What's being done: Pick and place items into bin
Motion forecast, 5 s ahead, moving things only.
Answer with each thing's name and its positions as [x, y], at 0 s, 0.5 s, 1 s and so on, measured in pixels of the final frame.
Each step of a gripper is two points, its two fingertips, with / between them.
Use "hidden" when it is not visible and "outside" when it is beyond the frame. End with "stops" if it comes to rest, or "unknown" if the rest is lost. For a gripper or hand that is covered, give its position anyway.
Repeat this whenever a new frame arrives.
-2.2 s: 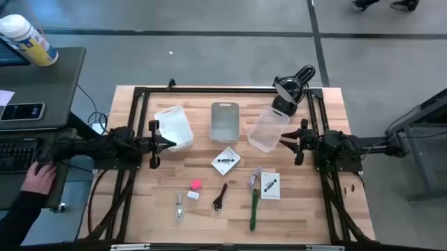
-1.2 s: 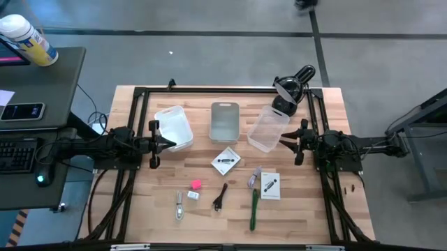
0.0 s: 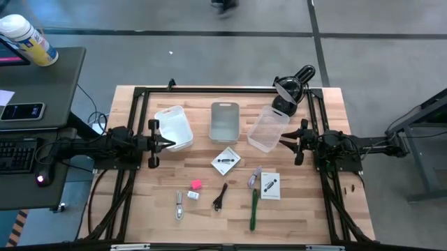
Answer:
robot's left gripper: [176, 144]/[176, 144] [175, 142]/[175, 142] [173, 139]/[173, 139] [173, 141]/[173, 141] [172, 158]/[172, 158] [188, 165]/[188, 165] [195, 170]/[195, 170] [192, 170]/[192, 170] [184, 158]/[184, 158] [168, 139]/[168, 139] [166, 136]/[166, 136]
robot's right gripper: [279, 141]/[280, 136] [279, 141]/[280, 136] [288, 130]/[286, 127] [289, 127]/[287, 126] [292, 127]/[289, 125] [291, 132]/[288, 129] [276, 140]/[274, 135] [270, 167]/[269, 161] [259, 175]/[258, 169] [255, 180]/[253, 175] [255, 181]/[252, 174]

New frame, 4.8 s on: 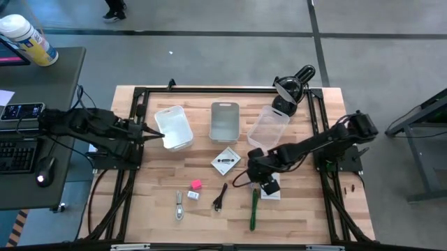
purple coiled cable: [254, 177] [254, 177] hidden hidden hidden hidden hidden hidden hidden [263, 135] [263, 135]
robot's right gripper: [255, 181]/[253, 175] [255, 182]/[251, 175] [255, 183]/[251, 177] [253, 180]/[251, 177] [247, 172]/[247, 171] [245, 157]/[245, 155] [259, 136]/[259, 135] [264, 127]/[264, 125] [266, 128]/[266, 126] [267, 132]/[267, 127] [263, 139]/[264, 133]

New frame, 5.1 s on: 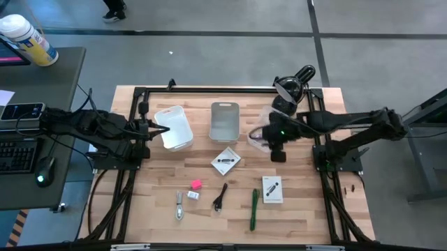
robot's left gripper: [170, 129]/[170, 129] [171, 128]/[171, 128] [171, 131]/[171, 131] [171, 135]/[171, 135] [171, 135]/[171, 135] [171, 135]/[171, 135] [170, 137]/[170, 137] stops
robot's right gripper: [262, 145]/[261, 140] [259, 179]/[257, 174] [255, 201]/[252, 196] [256, 206]/[253, 201] [257, 208]/[253, 204] [247, 208]/[245, 203] [248, 215]/[249, 211] [246, 227]/[247, 227] [258, 206]/[259, 206] [249, 223]/[258, 219] [250, 216]/[259, 213]

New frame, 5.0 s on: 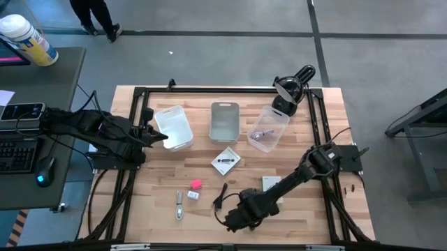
green bundled cable: hidden hidden hidden hidden [254, 197] [261, 162] [264, 144] [267, 133] [268, 126] [268, 126] [267, 129]
robot's right gripper: [250, 216]/[259, 213] [249, 221]/[257, 218] [250, 220]/[254, 219] [250, 218]/[252, 217] [259, 202]/[260, 202] [269, 167]/[270, 166] [275, 145]/[276, 144] [273, 138]/[274, 138] [270, 128]/[271, 128] stops

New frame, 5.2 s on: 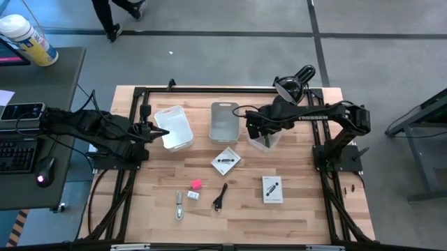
robot's left gripper: [169, 132]/[169, 132] [169, 132]/[169, 132] [169, 133]/[169, 133] [159, 160]/[159, 160] [161, 155]/[161, 155] [162, 154]/[162, 154] [162, 153]/[162, 153] [156, 166]/[156, 166] [159, 190]/[159, 190] [168, 198]/[168, 198] [168, 197]/[168, 197]
robot's right gripper: [266, 130]/[270, 129] [249, 138]/[253, 135] [229, 171]/[230, 167] [226, 181]/[227, 178] [223, 194]/[222, 190] [224, 196]/[222, 190] [223, 198]/[220, 190] [221, 196]/[219, 188] [220, 185]/[220, 178] [224, 179]/[224, 172] [220, 201]/[219, 195]

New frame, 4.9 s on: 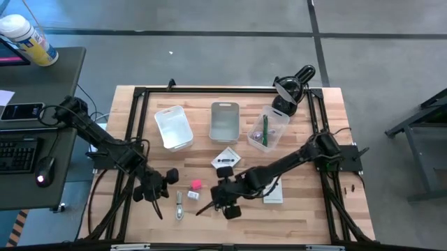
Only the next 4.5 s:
black bundled cable: [220, 198] [221, 198] [222, 197] [223, 197] [223, 196] [222, 194] [222, 192] [221, 191] [220, 190] [228, 178]
robot's left gripper: [168, 197]/[168, 197] [168, 193]/[168, 193] [170, 192]/[170, 192] [171, 190]/[171, 190] [171, 190]/[171, 190] [172, 189]/[172, 189] [172, 189]/[172, 189] [172, 189]/[172, 189] [172, 189]/[172, 189] [176, 188]/[176, 188]
robot's right gripper: [219, 200]/[218, 193] [223, 199]/[221, 193] [223, 198]/[221, 193] [223, 200]/[220, 195] [222, 196]/[219, 191] [225, 194]/[221, 189] [227, 195]/[226, 195] [226, 193]/[226, 193] [227, 178]/[227, 177] [240, 173]/[240, 172]

